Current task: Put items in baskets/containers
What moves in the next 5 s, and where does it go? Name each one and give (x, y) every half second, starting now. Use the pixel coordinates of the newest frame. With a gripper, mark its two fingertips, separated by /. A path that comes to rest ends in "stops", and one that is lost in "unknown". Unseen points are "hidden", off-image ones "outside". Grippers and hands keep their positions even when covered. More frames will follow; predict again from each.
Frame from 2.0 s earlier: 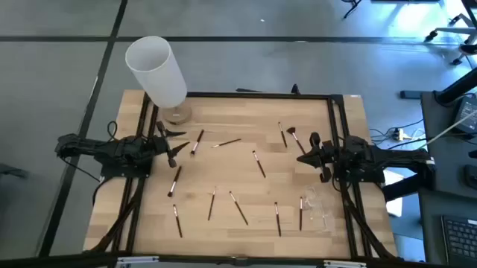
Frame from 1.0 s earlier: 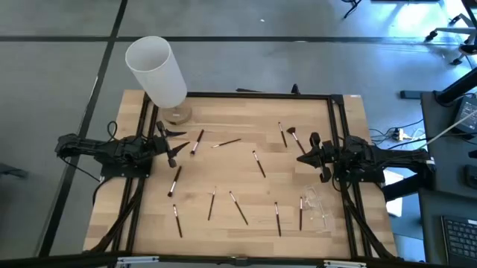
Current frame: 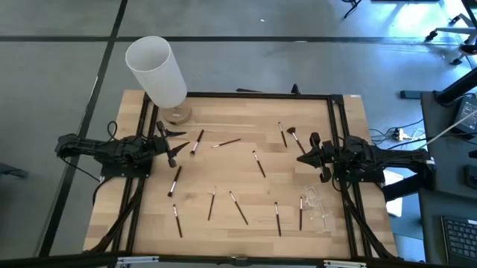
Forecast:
robot's left gripper: (188, 134)/(190, 142) (188, 134)/(190, 142) (188, 134)/(190, 142) (188, 134)/(190, 142) (188, 133)/(190, 142) (182, 126)/(186, 134) (179, 122)/(183, 130) (181, 129)/(183, 138) (192, 157)/(190, 164) (188, 135)/(191, 140) (189, 140)/(193, 145)
robot's right gripper: (297, 159)/(297, 159) (297, 159)/(297, 159) (297, 159)/(297, 159) (297, 159)/(297, 159) (297, 149)/(297, 148) (296, 153)/(296, 153) (295, 140)/(295, 140) (287, 137)/(287, 137) (268, 139)/(268, 138) (259, 146)/(262, 142) (248, 159)/(253, 155)

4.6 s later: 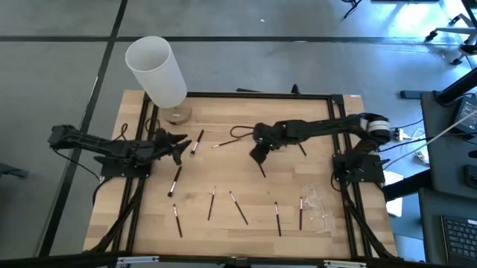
thin black makeup brush: (259, 164) (261, 165) (263, 165) (264, 166) (265, 166) (266, 166) (277, 163) (294, 159) (306, 165) (310, 174) (312, 184)
robot's left gripper: (189, 137)/(192, 142) (189, 141)/(193, 147) (186, 133)/(191, 139) (189, 131)/(193, 137) (190, 129)/(195, 135) (192, 131)/(196, 137) (197, 142)/(199, 149) (193, 132)/(197, 139) (190, 126)/(195, 133) stops
robot's right gripper: (258, 148)/(262, 143) (251, 155)/(256, 151) (257, 155)/(262, 150) (260, 162)/(264, 158) (265, 168)/(268, 164) (265, 168)/(265, 167) (260, 159)/(260, 158) (291, 158)/(292, 157) (305, 165)/(306, 164) (307, 176)/(308, 175) (309, 183)/(310, 180)

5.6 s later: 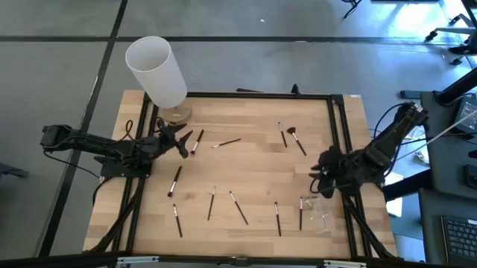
thin black makeup brush: (278, 219) (278, 219) (278, 219) (278, 219) (278, 219) (278, 219) (276, 212) (272, 203) hidden (315, 195) hidden
robot's left gripper: (188, 124)/(193, 130) (188, 116)/(194, 122) (189, 110)/(194, 118) (189, 110)/(194, 119) (185, 110)/(190, 119) (188, 111)/(192, 120) stops
robot's right gripper: (308, 173)/(310, 168) (294, 169)/(298, 166) (272, 192)/(276, 188) (269, 209)/(274, 205) (273, 214)/(280, 210) (275, 212)/(279, 210) (278, 211)/(279, 210) (267, 201)/(268, 200) (290, 177)/(291, 176) (303, 173)/(304, 172) (307, 179)/(308, 178)

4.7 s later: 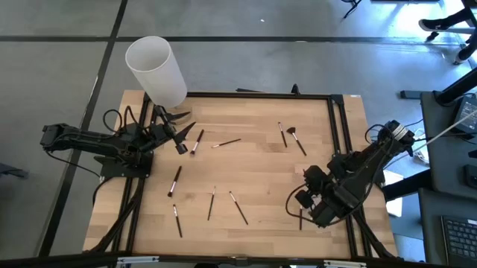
robot's left gripper: (191, 113)/(196, 122) (191, 113)/(196, 122) (191, 112)/(196, 121) (190, 112)/(195, 121) (188, 110)/(193, 119) (183, 104)/(189, 112) (195, 111)/(200, 119) (199, 118)/(204, 125) (181, 163)/(185, 168) (179, 174)/(182, 181) (179, 204)/(175, 211)
robot's right gripper: (307, 176)/(308, 175) (306, 181)/(307, 181) (307, 185)/(311, 180) (296, 184)/(300, 181) (290, 200)/(293, 198) (270, 175)/(271, 173) (236, 157)/(237, 154) (243, 133)/(244, 131) (242, 147)/(243, 145) (244, 156)/(244, 154) (244, 157)/(245, 154)

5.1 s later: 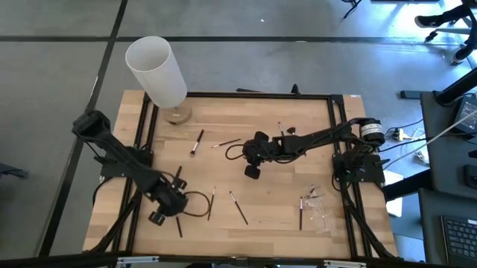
thin black makeup brush: (177, 221) (178, 220) (189, 208) (206, 194) (215, 184) (220, 179) (223, 176) (239, 172) (276, 177) (305, 182) (307, 190)
robot's left gripper: (178, 206)/(174, 212) (176, 206)/(173, 209) (184, 198)/(183, 199) (202, 181)/(202, 181) (211, 171)/(211, 171) (216, 168)/(216, 168) (217, 166)/(217, 167) (218, 158)/(217, 161) (225, 156)/(226, 163) (228, 156)/(229, 163) (228, 153)/(229, 160)
robot's right gripper: (244, 155)/(245, 153) (244, 154)/(245, 152) (247, 155)/(248, 153) (226, 175)/(226, 174) (218, 172)/(219, 168) (216, 174)/(217, 169) (218, 174)/(218, 174) (236, 164)/(236, 163) (284, 164)/(284, 163) (300, 181)/(300, 179) (308, 189)/(308, 186)

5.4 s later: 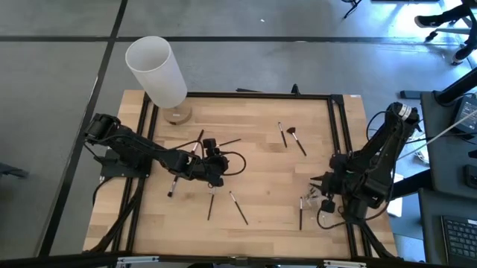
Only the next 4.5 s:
thin black makeup brush: (282, 135) (282, 135) (282, 135) (282, 135) (283, 135) (284, 143) hidden (288, 178) (278, 178) (268, 179)
robot's left gripper: (228, 153)/(229, 160) (229, 148)/(231, 156) (229, 148)/(231, 155) (229, 146)/(231, 153) (228, 147)/(230, 154) (228, 146)/(230, 153) (221, 147)/(223, 153) (221, 147)/(224, 153) (223, 145)/(225, 151) (229, 142)/(232, 149)
robot's right gripper: (309, 182)/(310, 178) (298, 151)/(301, 148) (285, 124)/(288, 123) (280, 127)/(283, 125) (280, 130)/(283, 128) (277, 140)/(277, 139) (279, 144)/(280, 144) (297, 166)/(297, 165) (298, 161)/(298, 161) (284, 164)/(286, 162)

